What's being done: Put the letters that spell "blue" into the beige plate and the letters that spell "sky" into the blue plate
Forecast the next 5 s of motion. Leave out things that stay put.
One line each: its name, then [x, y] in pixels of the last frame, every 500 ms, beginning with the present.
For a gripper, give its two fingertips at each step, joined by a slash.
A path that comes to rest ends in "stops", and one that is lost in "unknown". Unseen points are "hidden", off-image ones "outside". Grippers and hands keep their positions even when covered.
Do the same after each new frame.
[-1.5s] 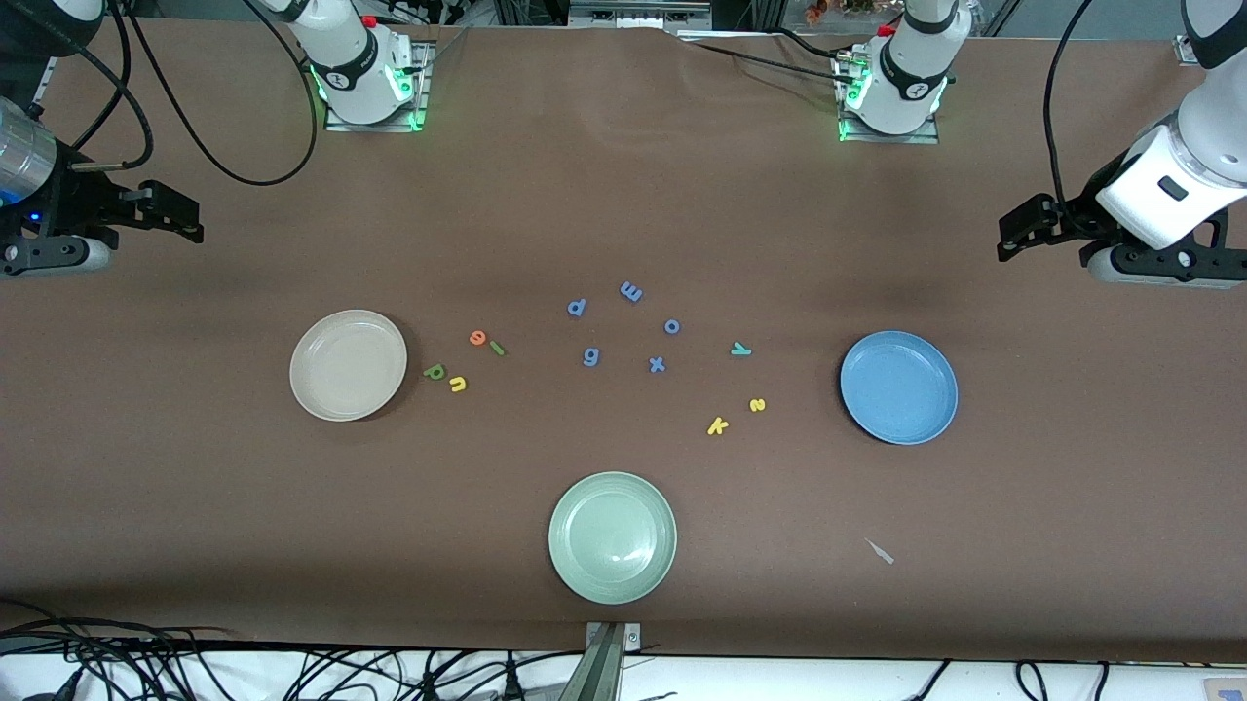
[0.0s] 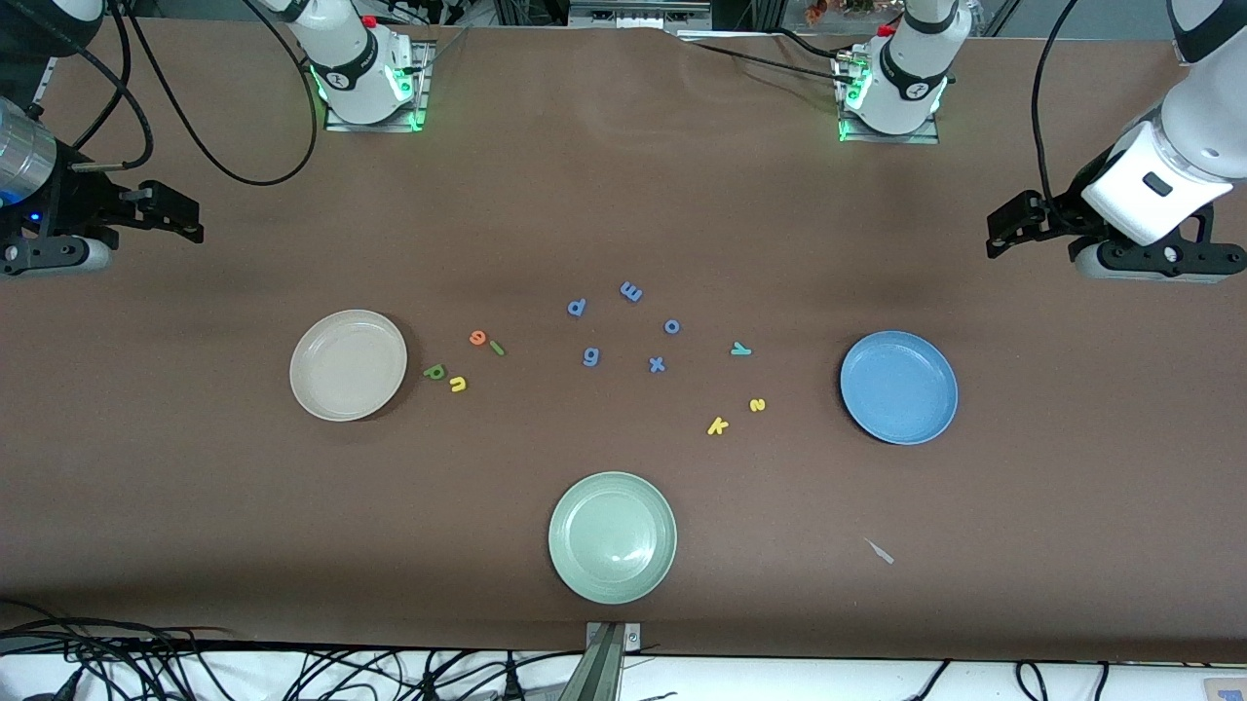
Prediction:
robot's left gripper: [989, 250]/[1064, 253] [932, 256]/[1005, 265] [826, 321]/[889, 338] [737, 361]/[790, 382] [699, 387]/[748, 410] [691, 409]/[737, 433] [700, 422]/[730, 440] [707, 426]/[720, 434] [712, 427]/[724, 434] [776, 411]/[788, 419] [871, 380]/[882, 389]
robot's right gripper: [121, 242]/[198, 236] [121, 242]/[198, 236] [121, 242]/[198, 236] [120, 242]/[197, 236] [118, 242]/[196, 237] [125, 245]/[202, 239] [154, 261]/[228, 252] [231, 289]/[299, 275] [367, 344]/[427, 338] [419, 353]/[471, 354] [438, 352]/[485, 356]

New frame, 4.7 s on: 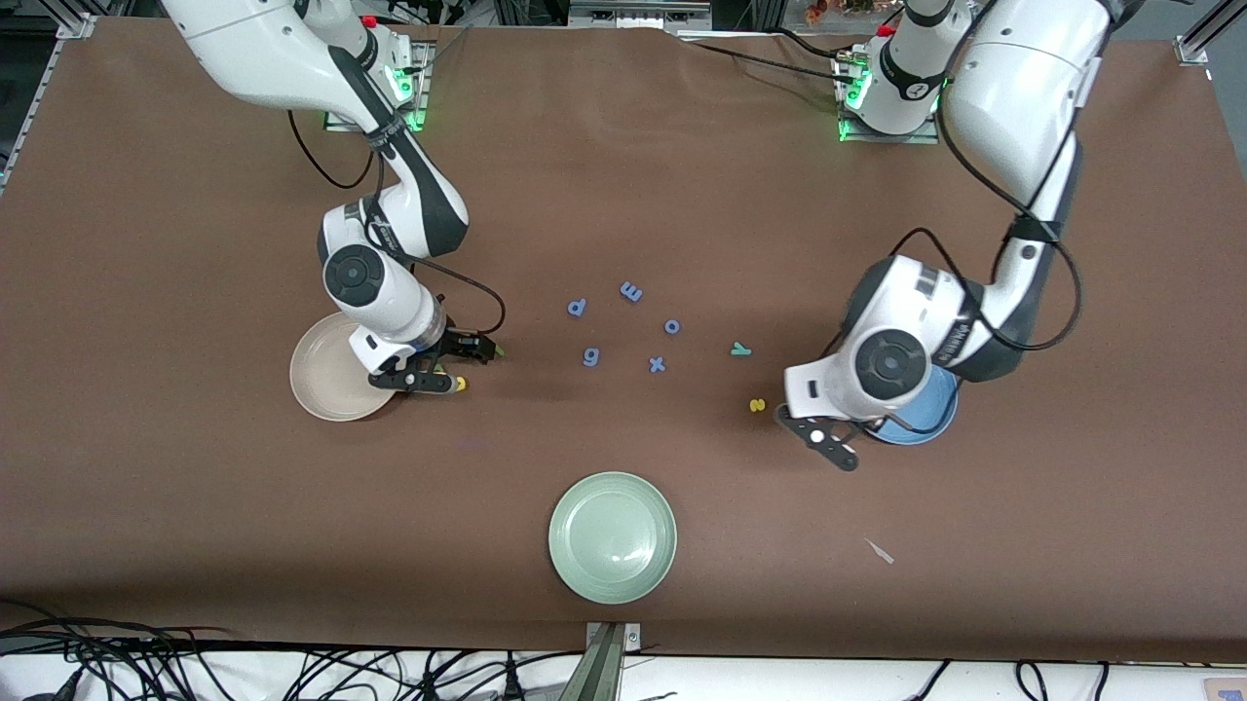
orange letter e: [477, 337] hidden hidden hidden hidden hidden hidden hidden [378, 370] hidden hidden
robot's left gripper: [828, 397]/[840, 406] [885, 372]/[897, 382] [862, 368]/[900, 402] [803, 370]/[852, 399] [776, 372]/[828, 394] [774, 365]/[817, 400] [758, 372]/[786, 415] [749, 381]/[769, 427] [751, 399]/[763, 427] [760, 412]/[765, 423] [817, 402]/[823, 414]
robot's right gripper: [434, 356]/[482, 359] [438, 345]/[484, 349] [439, 341]/[483, 346] [448, 336]/[489, 342] [454, 337]/[484, 341] [463, 336]/[477, 338] [415, 350]/[431, 350] [348, 365]/[372, 360] [403, 348]/[442, 348] [415, 359]/[454, 358] [417, 363]/[455, 362]

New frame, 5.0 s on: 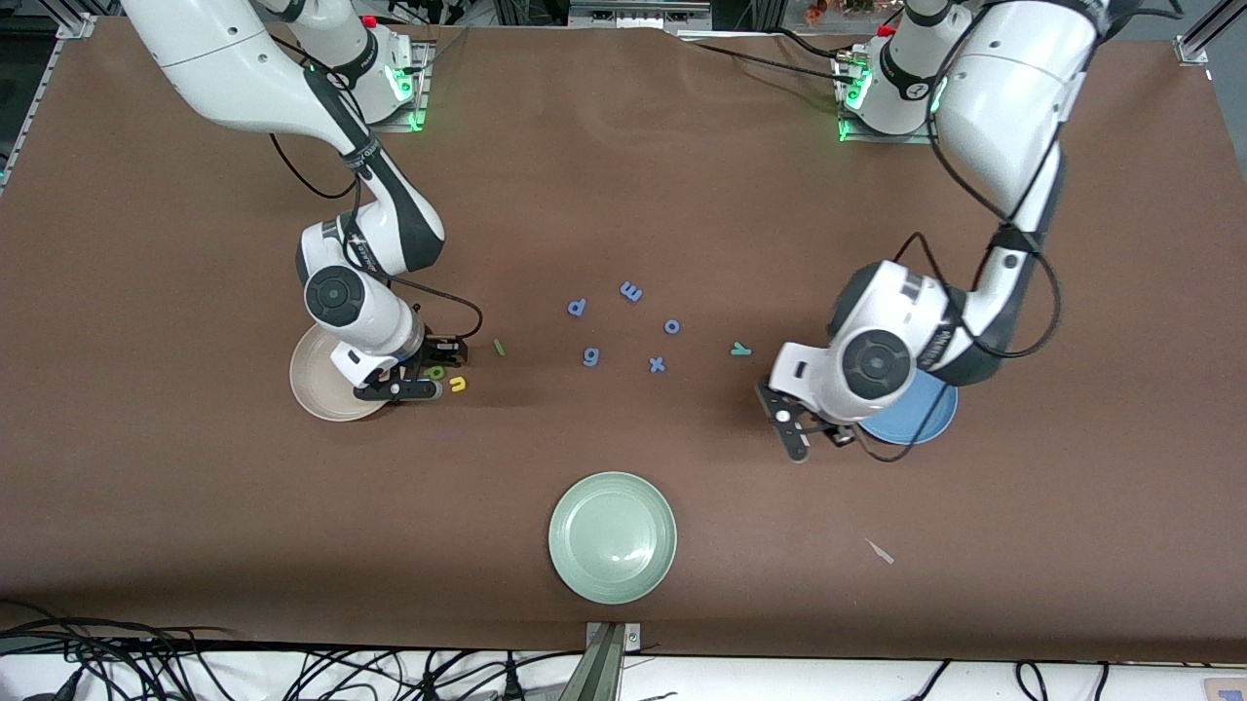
green letter b: [434, 370] [434, 370] [434, 370] [427, 370] [405, 370] [394, 371] [383, 372] [378, 372] [378, 372] hidden hidden
robot's left gripper: [810, 403]/[816, 415] [893, 391]/[898, 403] [878, 382]/[882, 394] [878, 371]/[893, 410] [831, 342]/[867, 386] [803, 337]/[849, 366] [757, 335]/[810, 349] [734, 348]/[786, 340] [724, 371]/[759, 336] [722, 374]/[735, 328] [739, 383]/[745, 339]
robot's right gripper: [417, 363]/[456, 362] [412, 369]/[449, 368] [420, 372]/[443, 371] [422, 372]/[442, 371] [371, 374]/[392, 370] [354, 375]/[388, 368] [347, 375]/[392, 366] [347, 375]/[392, 366] [345, 375]/[391, 366] [382, 368]/[427, 363] [402, 359]/[448, 357]

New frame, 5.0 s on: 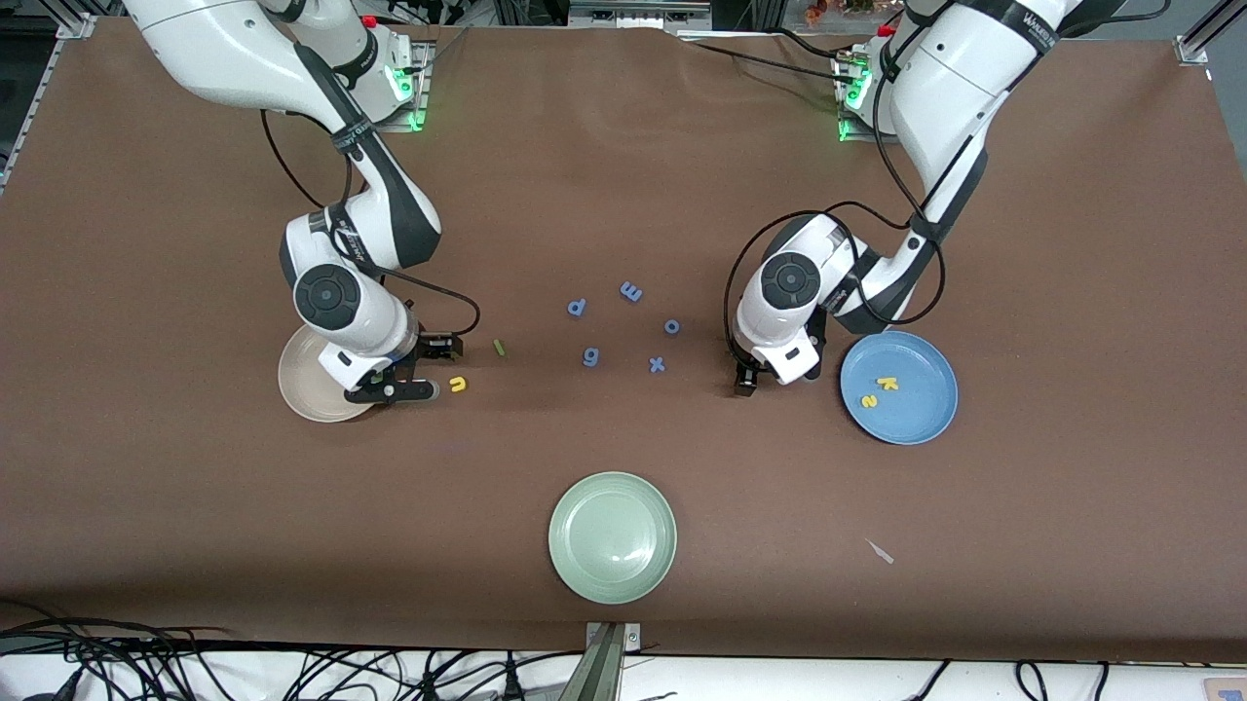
yellow letter u: [458, 384] [458, 384] [458, 384] [458, 384] hidden hidden hidden hidden hidden [362, 335] [362, 335]
robot's left gripper: [738, 383]/[744, 341] [727, 370]/[732, 339] [727, 361]/[728, 348] [728, 361]/[729, 348] [729, 358]/[729, 352] [732, 362]/[734, 345] [744, 357]/[760, 328] [739, 350]/[772, 328] [741, 351]/[768, 338] [739, 358]/[765, 345] [744, 356]/[756, 350]
robot's right gripper: [403, 359]/[449, 357] [437, 366]/[482, 366] [429, 382]/[473, 379] [440, 388]/[475, 386] [449, 388]/[464, 387] [403, 373]/[418, 369] [342, 355]/[362, 349] [362, 350]/[403, 343] [455, 341]/[495, 340] [478, 349]/[515, 347] [488, 345]/[510, 344]

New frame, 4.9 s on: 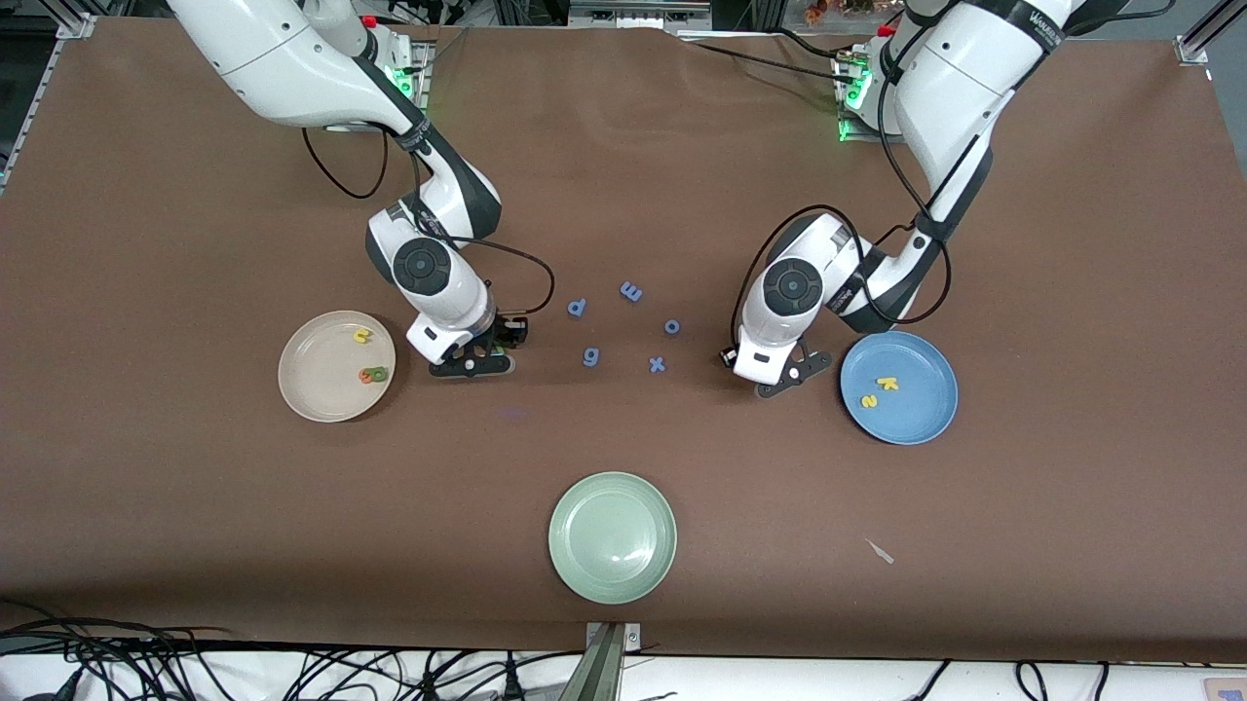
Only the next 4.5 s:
robot's left gripper: [742, 358]/[758, 349] [752, 363]/[764, 357] [825, 385]/[838, 380] [863, 393]/[888, 386] [873, 395]/[932, 382] [919, 382]/[989, 377] [991, 289]/[1067, 296] [1001, 260]/[1079, 267] stops
robot's right gripper: [487, 346]/[512, 344] [494, 345]/[504, 344] [443, 353]/[449, 352] [320, 339]/[328, 337] [281, 333]/[328, 321] [235, 302]/[300, 285] [203, 289]/[273, 273] [209, 277]/[280, 261] [167, 271]/[239, 261] [170, 271]/[243, 259]

